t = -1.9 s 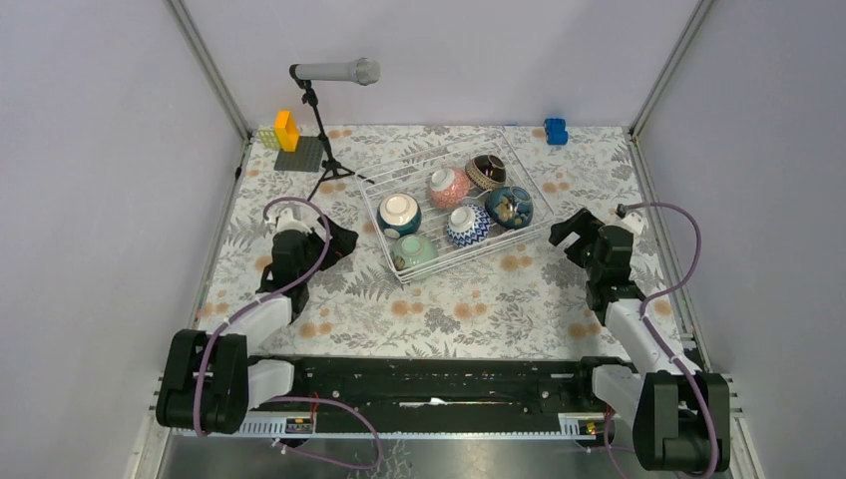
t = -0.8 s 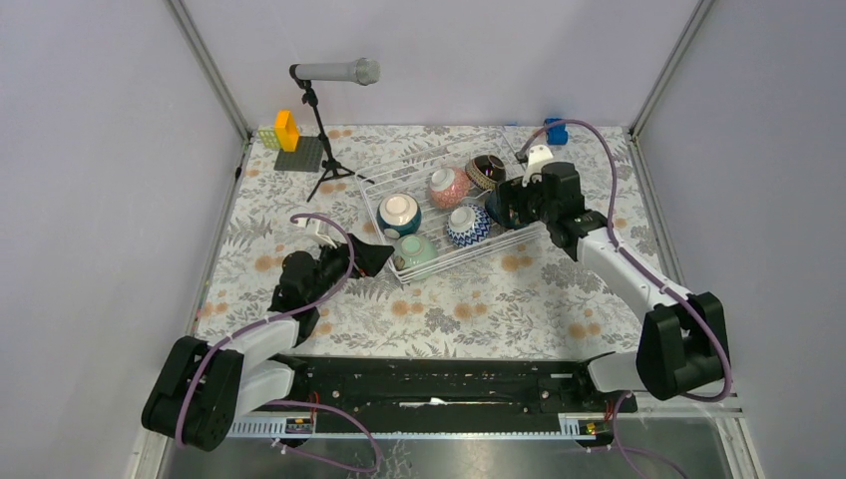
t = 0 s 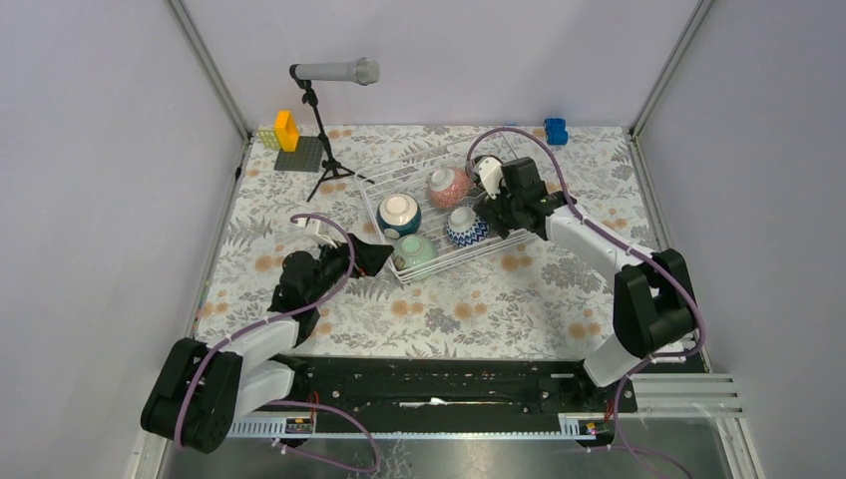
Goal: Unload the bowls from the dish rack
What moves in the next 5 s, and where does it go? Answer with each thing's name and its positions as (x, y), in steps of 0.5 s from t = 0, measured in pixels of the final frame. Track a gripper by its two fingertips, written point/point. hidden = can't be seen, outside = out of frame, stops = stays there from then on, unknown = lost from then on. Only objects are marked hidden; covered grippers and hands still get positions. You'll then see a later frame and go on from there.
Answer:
dark blue bowl with tan interior: (509, 206) hidden hidden hidden hidden hidden (507, 202) (497, 200) (471, 190) (452, 187) (445, 190)
robot's left gripper: (370, 244)/(392, 245) (367, 242)/(390, 243) (367, 241)/(390, 243) (367, 243)/(390, 244) (366, 244)/(390, 245) (366, 242)/(390, 244) (372, 242)/(394, 245) (383, 220)/(403, 223) (414, 202)/(433, 201) (425, 200)/(440, 197) (428, 194)/(436, 192)
robot's right gripper: (500, 223)/(525, 196) (497, 221)/(520, 194) (496, 218)/(518, 192) (498, 216)/(520, 193) (501, 207)/(527, 186) (493, 198)/(522, 183) (487, 190)/(519, 180) (478, 183)/(510, 179) (462, 172)/(493, 172) (448, 171)/(474, 175) (438, 174)/(461, 179)

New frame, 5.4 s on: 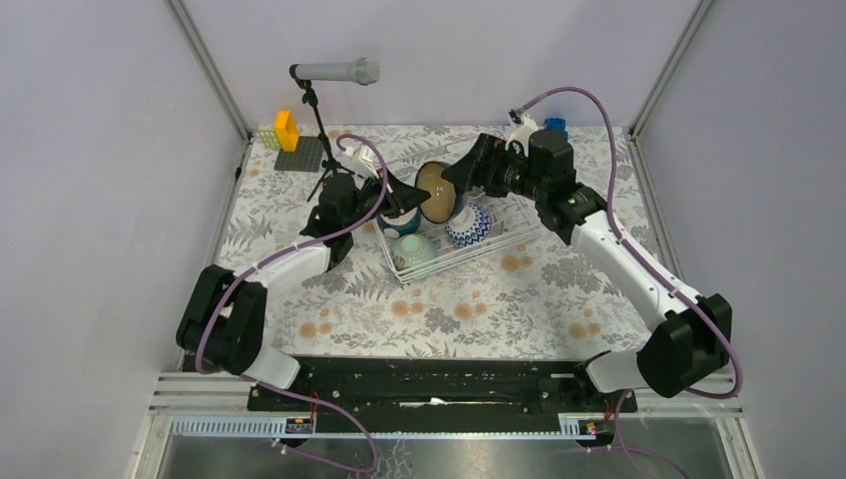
dark blue bowl with tan interior: (440, 192) (408, 197) (356, 194) (321, 203) (314, 214) (309, 216) (303, 212) (303, 212) hidden hidden hidden
robot's left gripper: (428, 193)/(429, 193) (391, 205)/(392, 204) (331, 201)/(332, 200) (303, 224)/(303, 223) (302, 236)/(303, 236) (294, 235)/(294, 234) (293, 235)/(306, 206) (322, 208)/(340, 183) (363, 239)/(384, 221) (369, 245)/(390, 230) (371, 245)/(391, 229)
robot's right gripper: (443, 173)/(467, 178) (470, 167)/(503, 167) (488, 177)/(514, 178) (479, 187)/(515, 190) (477, 193)/(512, 197) (477, 192)/(512, 196) (471, 209)/(505, 208) (464, 215)/(497, 214) (465, 215)/(497, 218) (460, 213)/(491, 216) (462, 214)/(487, 217)

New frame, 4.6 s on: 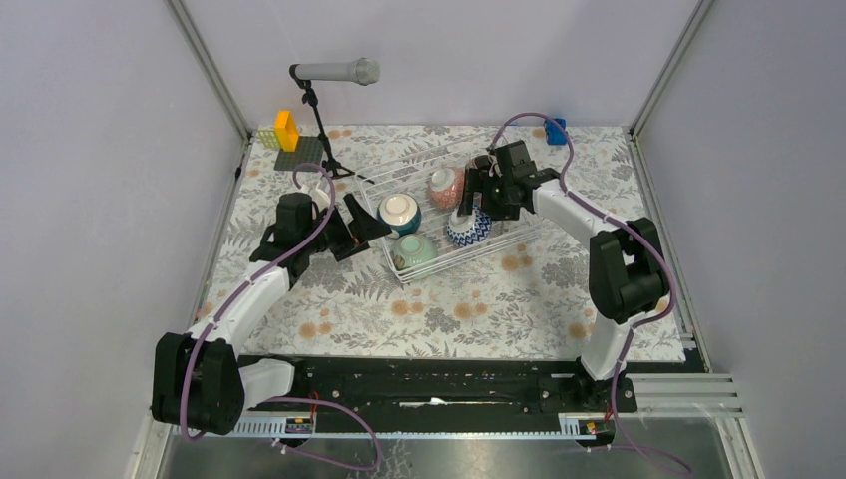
blue and white zigzag bowl with red interior: (467, 225) (464, 225) (451, 207) (439, 190) (430, 190) (424, 188) (422, 182) (422, 167) (412, 173) (401, 179) (351, 203)
robot's left gripper: (369, 244)/(390, 229) (371, 244)/(391, 229) (374, 234)/(393, 219) (393, 203)/(402, 192) (406, 198)/(409, 191) (413, 195)/(411, 191) (412, 185)/(409, 184) (413, 164)/(411, 163) (414, 148)/(413, 147) (420, 160)/(420, 159) (367, 190)/(368, 190)
robot's right gripper: (459, 214)/(490, 217) (461, 213)/(485, 217) (460, 200)/(484, 204) (446, 177)/(465, 183) (442, 179)/(454, 183) (440, 178)/(447, 183) (439, 170)/(443, 178) (441, 154)/(442, 166) (440, 152)/(442, 164) (444, 165)/(459, 176) (465, 185)/(492, 191)

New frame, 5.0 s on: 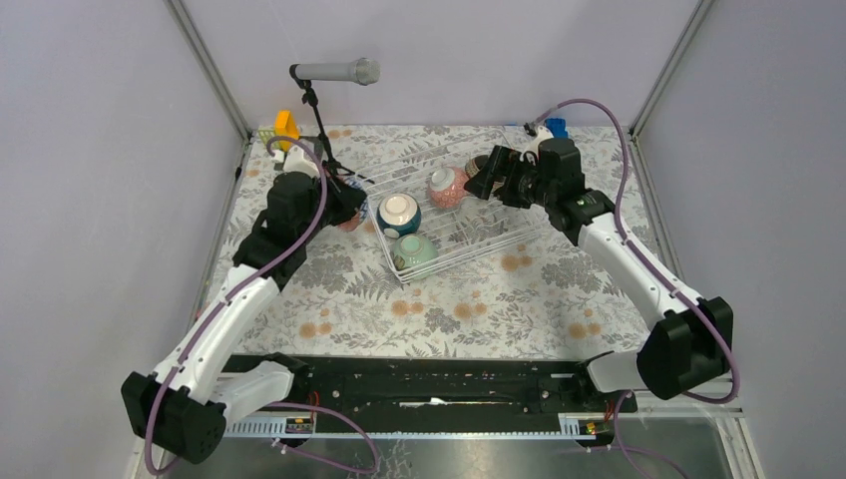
blue and white zigzag bowl with red interior: (349, 204) (337, 245) (330, 265) (337, 260) stops
robot's left gripper: (363, 193)/(365, 192) (345, 234)/(346, 234) (350, 253)/(351, 252) (343, 245)/(358, 237) (357, 238)/(380, 229) (365, 231)/(393, 226) (367, 227)/(394, 224) (371, 226)/(396, 225) stops
robot's right gripper: (465, 186)/(493, 192) (473, 186)/(504, 190) (474, 189)/(505, 192) (465, 189)/(495, 196) (450, 182)/(478, 192) (446, 174)/(475, 184) (442, 180)/(470, 189) (443, 181)/(465, 188) (441, 169)/(470, 178) (436, 169)/(465, 180) (435, 171)/(463, 182)

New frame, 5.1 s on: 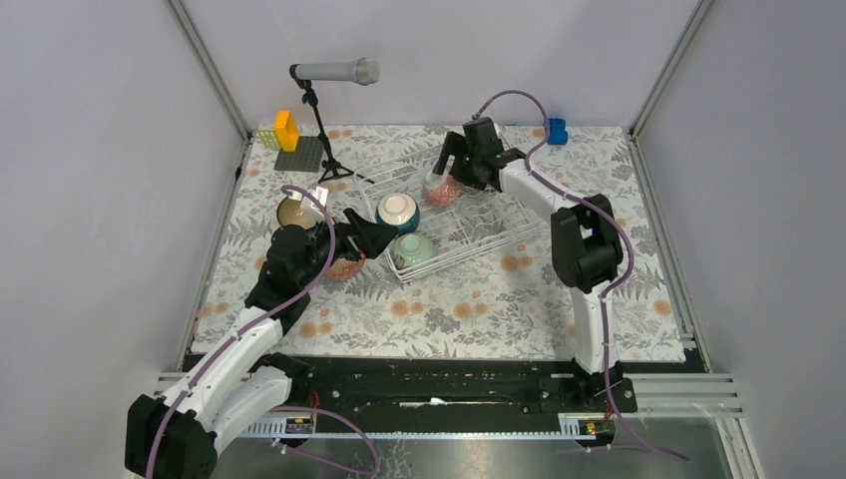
pink patterned bowl with gray floral interior: (443, 187) (444, 188) (439, 183) (437, 179) (434, 177) (430, 181) (425, 186) (417, 194) (391, 204) (336, 227) (331, 251)
robot's left gripper: (375, 228)/(397, 227) (374, 229)/(397, 228) (376, 231)/(397, 229) (395, 207)/(403, 203) (412, 194)/(404, 192) (412, 188)/(402, 191) (415, 190)/(408, 192) (416, 192)/(416, 192) (401, 197)/(401, 197) (353, 217)/(353, 217) (349, 239)/(349, 239)
robot's right gripper: (435, 171)/(463, 181) (439, 174)/(463, 181) (435, 168)/(458, 174) (449, 172)/(459, 179) (451, 163)/(448, 164) (447, 167)/(442, 170) (443, 172)/(437, 176) (441, 175)/(433, 180) (444, 174)/(446, 181) (453, 182)/(473, 187) (455, 185)/(478, 190)

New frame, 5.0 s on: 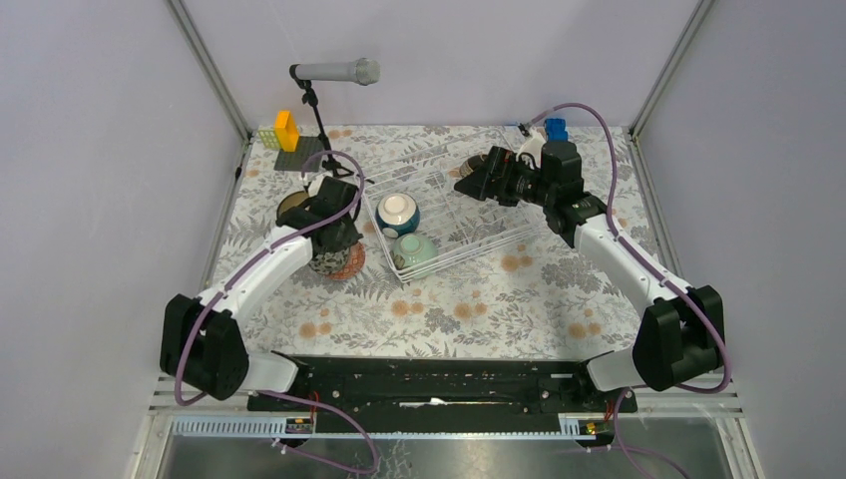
robot's left gripper: (350, 241)/(350, 241) (355, 250)/(361, 248) (352, 246)/(369, 240) (356, 239)/(366, 236) (358, 250)/(363, 249) (354, 240)/(361, 237) (348, 235)/(377, 227) (360, 229)/(390, 224) (364, 227)/(394, 223) (362, 218)/(393, 214) (363, 216)/(394, 212)
robot's right gripper: (455, 185)/(478, 190) (456, 187)/(478, 191) (450, 197)/(475, 199) (447, 200)/(476, 197) (447, 200)/(477, 196) (457, 195)/(490, 193) (476, 185)/(511, 172) (480, 184)/(507, 160) (477, 184)/(500, 157) (471, 190)/(492, 164) (474, 187)/(490, 164)

